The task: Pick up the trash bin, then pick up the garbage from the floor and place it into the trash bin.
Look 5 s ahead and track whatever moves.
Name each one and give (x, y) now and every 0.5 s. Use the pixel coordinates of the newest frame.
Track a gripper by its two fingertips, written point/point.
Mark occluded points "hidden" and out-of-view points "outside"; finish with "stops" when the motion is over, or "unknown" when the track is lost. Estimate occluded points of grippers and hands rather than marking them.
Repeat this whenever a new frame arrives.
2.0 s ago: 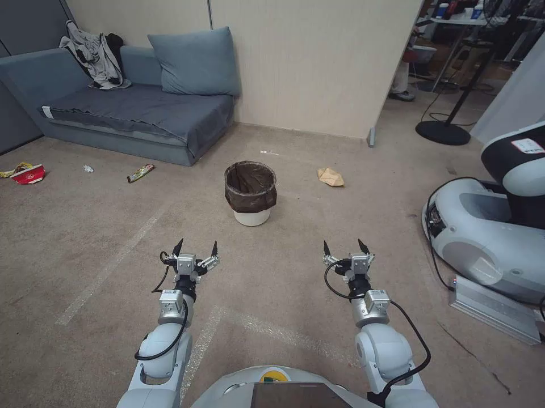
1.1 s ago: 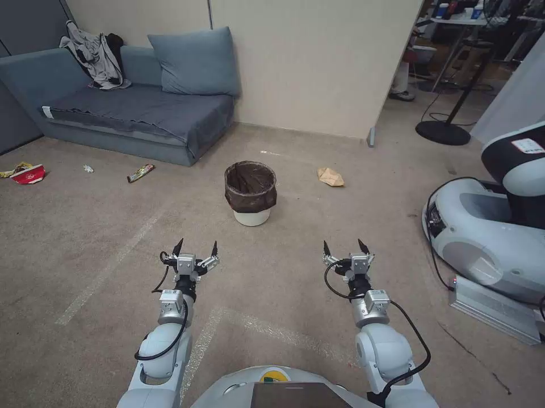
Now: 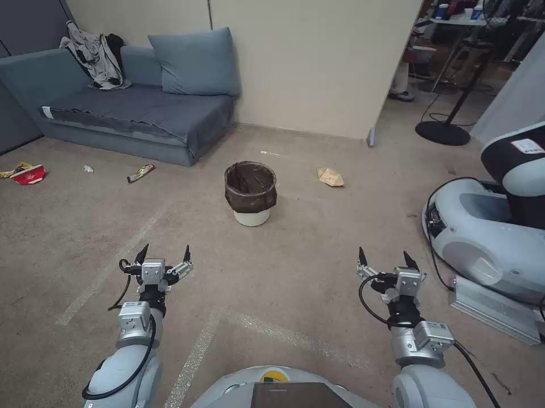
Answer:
trash bin with dark liner: (250, 193) (250, 193) (250, 193) (250, 193) (250, 194) (250, 198) (249, 205) (248, 212) (248, 223) (246, 236) (246, 249)
crumpled brown paper bag: (330, 177) (330, 177) (330, 177) (330, 177) (331, 177) (332, 181) (334, 186) (335, 191) (338, 199) (341, 207) (344, 216)
robot's right gripper: (402, 254)/(360, 250) (397, 256)/(357, 252) (386, 257)/(348, 254) stops

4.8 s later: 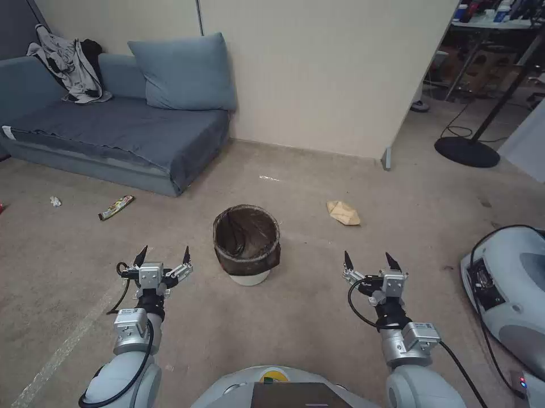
trash bin with dark liner: (246, 244) (246, 256) (245, 269) stops
crumpled brown paper bag: (343, 213) (346, 221) (349, 229) stops
robot's left gripper: (148, 247)/(189, 246) (149, 247)/(190, 246) (152, 243)/(192, 243) (171, 229)/(206, 233) (192, 237)/(223, 240) (196, 241)/(225, 243) (195, 248)/(223, 247) (197, 245)/(225, 245) (202, 246)/(230, 248) (204, 251)/(231, 253) (208, 252)/(227, 254)

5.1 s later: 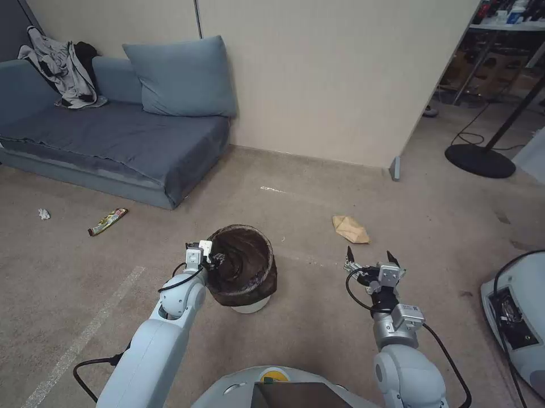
trash bin with dark liner: (242, 268) (245, 264) (239, 261) (234, 255) (232, 254) (231, 253) (231, 253) (230, 254) (229, 255) (227, 254) (216, 253)
crumpled brown paper bag: (349, 229) (349, 229) (349, 229) (349, 229) (343, 227) (327, 223) (295, 217) (275, 217) (275, 223) (276, 231) (276, 241)
robot's left gripper: (209, 252)/(225, 253) (214, 251)/(217, 252) (210, 245)/(212, 245) (203, 236)/(204, 236) (197, 232)/(199, 232) (198, 232)/(200, 232) (199, 232)/(201, 232) (195, 232)/(197, 232) (195, 233)/(197, 233) (194, 232)/(195, 232) (184, 232)/(185, 232)
robot's right gripper: (386, 253)/(349, 248) (385, 252)/(348, 247) (389, 249)/(351, 243) (392, 244)/(354, 239) stops

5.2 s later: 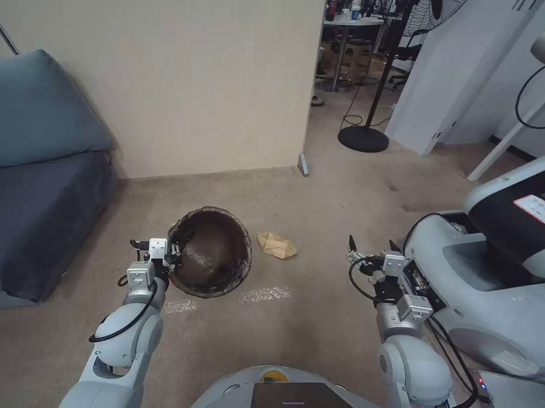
trash bin with dark liner: (209, 252) (210, 252) (210, 252) (210, 252) (206, 250) (198, 248) (197, 250) (199, 250) stops
crumpled brown paper bag: (276, 245) (276, 256) (277, 267) (278, 279) (278, 287) stops
robot's left gripper: (176, 232)/(178, 232) (174, 232)/(176, 232) (174, 232)/(176, 232) (176, 233)/(178, 233) (173, 230)/(174, 230) (161, 229)/(163, 229) (159, 230)/(160, 230) (161, 230)/(163, 230) stops
robot's right gripper: (389, 242)/(351, 237) (388, 242)/(351, 237) (388, 242)/(350, 237) (386, 242)/(349, 237) (379, 238)/(343, 235) (357, 236)/(327, 241) (334, 247)/(311, 260) (316, 260)/(296, 273) (306, 270)/(287, 285) (297, 275)/(279, 291) (289, 281)/(272, 297)

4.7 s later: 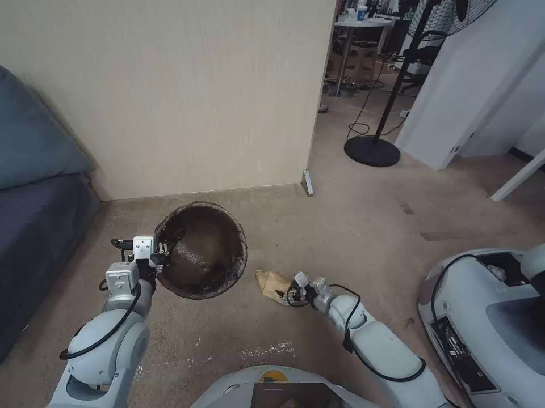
trash bin with dark liner: (201, 250) (203, 251) (202, 252) (204, 253) (206, 254) (211, 257) (216, 261) (220, 263) stops
crumpled brown paper bag: (278, 287) (277, 286) (277, 286) (289, 263) (294, 244) (268, 237) (241, 231) (220, 231) (216, 252) (220, 270) (222, 284)
robot's left gripper: (163, 230)/(165, 230) (165, 231)/(166, 231) (165, 232)/(166, 232) (168, 233)/(169, 233) (168, 234)/(170, 234) (173, 237)/(175, 237) (183, 240)/(185, 240) (186, 240)/(187, 240) stops
robot's right gripper: (293, 277)/(275, 293) (287, 284)/(271, 299) (283, 286)/(276, 292) (285, 279)/(285, 279) (306, 245)/(306, 246) (307, 215)/(306, 215) (269, 208)/(269, 209) (230, 239)/(230, 239) (228, 248)/(224, 252) (236, 237)/(218, 261) (277, 194)/(248, 220)

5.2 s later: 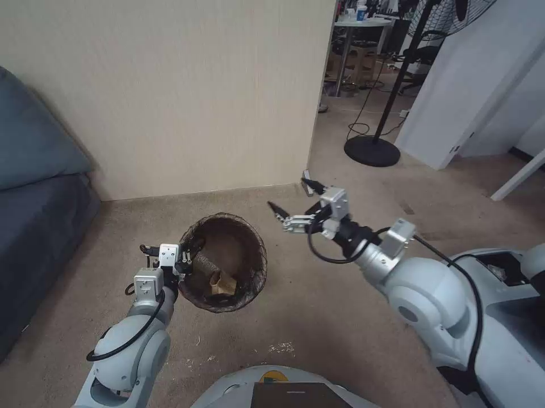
trash bin with dark liner: (222, 263) (215, 259) (203, 256) (201, 255) (204, 257) (207, 256) stops
crumpled brown paper bag: (222, 284) (215, 280) (204, 276) (202, 275) (204, 276) (208, 275) stops
robot's left gripper: (187, 239)/(189, 240) (179, 238)/(180, 238) (165, 233)/(166, 233) (165, 232)/(167, 232) (166, 232)/(167, 232) (170, 233)/(171, 233) stops
robot's right gripper: (306, 182)/(274, 204) (360, 183)/(323, 195) (399, 218)/(354, 221) (406, 249)/(360, 249) (405, 253)/(359, 254) (409, 250)/(364, 251) (406, 247)/(361, 248) (413, 244)/(368, 244) (418, 242)/(372, 242) (413, 242)/(369, 241) (410, 241)/(366, 241)

